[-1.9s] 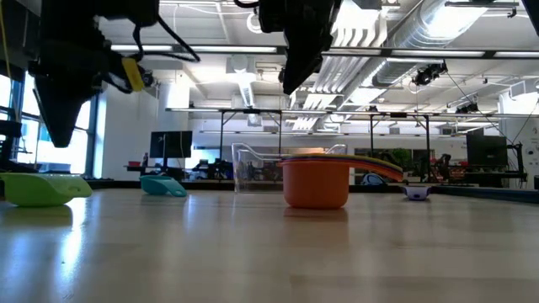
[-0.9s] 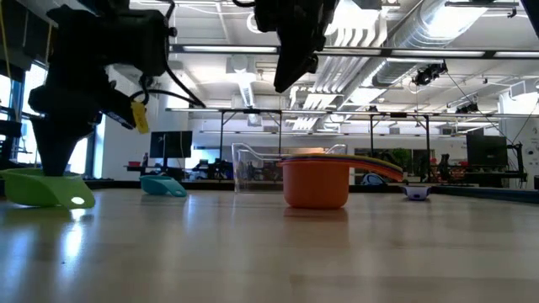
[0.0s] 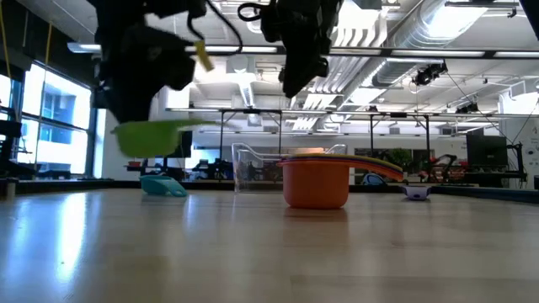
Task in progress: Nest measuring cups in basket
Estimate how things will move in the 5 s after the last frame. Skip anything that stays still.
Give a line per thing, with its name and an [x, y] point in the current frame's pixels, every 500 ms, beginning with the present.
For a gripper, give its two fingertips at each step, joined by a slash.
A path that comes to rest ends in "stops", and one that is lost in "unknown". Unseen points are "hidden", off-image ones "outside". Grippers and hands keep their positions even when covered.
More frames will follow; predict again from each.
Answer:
green measuring cup: [150, 136] [198, 114] [188, 136] [177, 158] [171, 177] [176, 188] [171, 193] stops
robot's left gripper: [139, 146]/[139, 146] [179, 126]/[179, 126] [169, 130]/[169, 130] [150, 177]/[151, 177] [152, 181]/[153, 181] [157, 179]/[160, 177] [155, 176]/[160, 172] [154, 173]/[159, 168] [109, 132]/[114, 129] [86, 85]/[92, 81] [95, 69]/[101, 64]
robot's right gripper: [286, 94]/[289, 98] [279, 66]/[282, 72] [280, 59]/[284, 67] [283, 60]/[286, 68] [283, 61]/[287, 68] [283, 61]/[286, 68] [284, 58]/[287, 66] [284, 54]/[287, 62] [286, 47]/[289, 56] [243, 16]/[244, 27] [197, 27]/[202, 43]

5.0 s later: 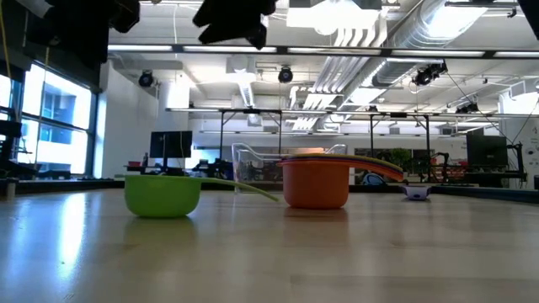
green measuring cup: [168, 194] [168, 194] [168, 194] [179, 193] [197, 141] [234, 72] [282, 95] [311, 116] [324, 133] [325, 137] [325, 149]
robot's right gripper: [197, 27]/[202, 43] [186, 119]/[193, 128] [183, 175]/[190, 180] [188, 194]/[190, 195] [199, 146]/[199, 146] [235, 82]/[235, 82] [287, 101]/[287, 101] [311, 121]/[311, 121] [317, 138]/[317, 138] [320, 144]/[320, 144] [318, 143]/[321, 145]

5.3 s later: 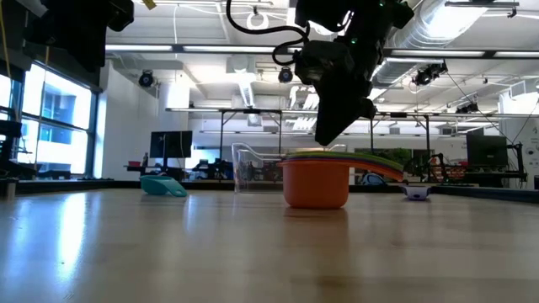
teal measuring cup: [161, 186] [161, 186] [161, 186] [161, 186] [161, 186] [161, 186] [162, 186] [166, 176] [172, 163] [167, 150] [149, 145]
robot's left gripper: [94, 72]/[100, 68] [98, 90]/[103, 87] [123, 98]/[132, 96] [136, 129]/[145, 129] [139, 157]/[148, 158] [143, 172]/[151, 174] [141, 184]/[148, 185] [148, 182]/[148, 182] [157, 170]/[157, 170] [159, 163]/[160, 162] [136, 161]/[137, 161]
robot's right gripper: [318, 143]/[321, 146] [285, 98]/[288, 103] [264, 64]/[269, 69] [261, 60]/[266, 65] [260, 56]/[265, 62] stops

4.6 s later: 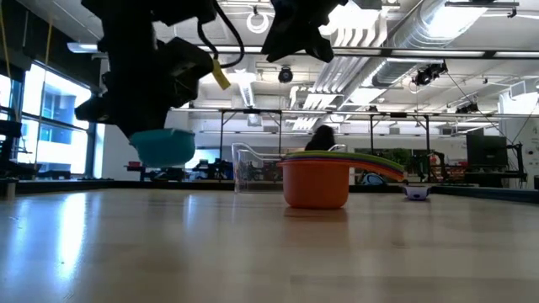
teal measuring cup: [163, 147] [145, 144] [129, 178] [126, 193] [125, 200] stops
robot's left gripper: [152, 162]/[153, 162] [136, 161]/[136, 161] [123, 188]/[124, 188] [123, 192]/[126, 191] [114, 189]/[120, 188] [112, 183]/[118, 181] [93, 138]/[97, 135] [90, 84]/[92, 78] [94, 61]/[96, 55] [90, 62]/[90, 56] [90, 62]/[90, 56]
robot's right gripper: [264, 55]/[268, 61] [264, 56]/[268, 62] [264, 56]/[268, 62] [264, 56]/[268, 62] [264, 56]/[268, 62] [264, 56]/[268, 62] [261, 44]/[266, 51] outside/[233, 0] outside [174, 31]/[181, 42] [157, 88]/[166, 98]

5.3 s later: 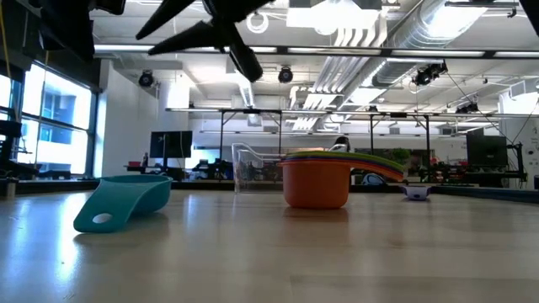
teal measuring cup: [125, 200] [125, 200] [125, 200] [125, 200] [125, 200] [126, 201] [128, 201] [151, 181] [190, 147] [233, 121] [276, 116]
robot's right gripper: [141, 41]/[150, 53] [143, 87]/[152, 96] [133, 117]/[145, 127] [143, 126]/[158, 136] [151, 138]/[165, 146] [154, 174]/[169, 180] [157, 191]/[171, 195] [162, 191]/[163, 192] [175, 133]/[175, 133] [227, 126]/[227, 126] [261, 121]/[261, 121]

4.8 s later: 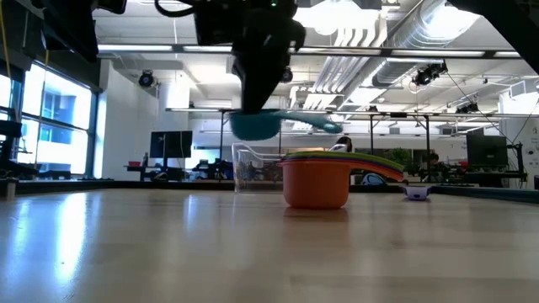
teal measuring cup: [267, 124] [290, 104] [312, 90] [328, 65] [349, 75] [344, 101] [335, 126] [332, 140] [329, 153] [327, 161] [327, 161]
robot's left gripper: [94, 62]/[94, 56] [98, 63]/[99, 58] [101, 65]/[105, 59] [103, 65]/[108, 60] [103, 65]/[108, 60] [104, 65]/[109, 60] [105, 66]/[109, 60] [105, 66]/[109, 60] [105, 66]/[109, 60] [108, 66]/[112, 61] [115, 67]/[118, 62]
robot's right gripper: [248, 126]/[248, 126] [271, 108]/[271, 108] [288, 100]/[288, 100] [305, 79]/[305, 79] [327, 82]/[327, 82] [310, 91]/[310, 91] [302, 127]/[302, 127] [300, 137]/[296, 137] [299, 140]/[293, 140] [300, 109]/[299, 110] [329, 75]/[334, 77]

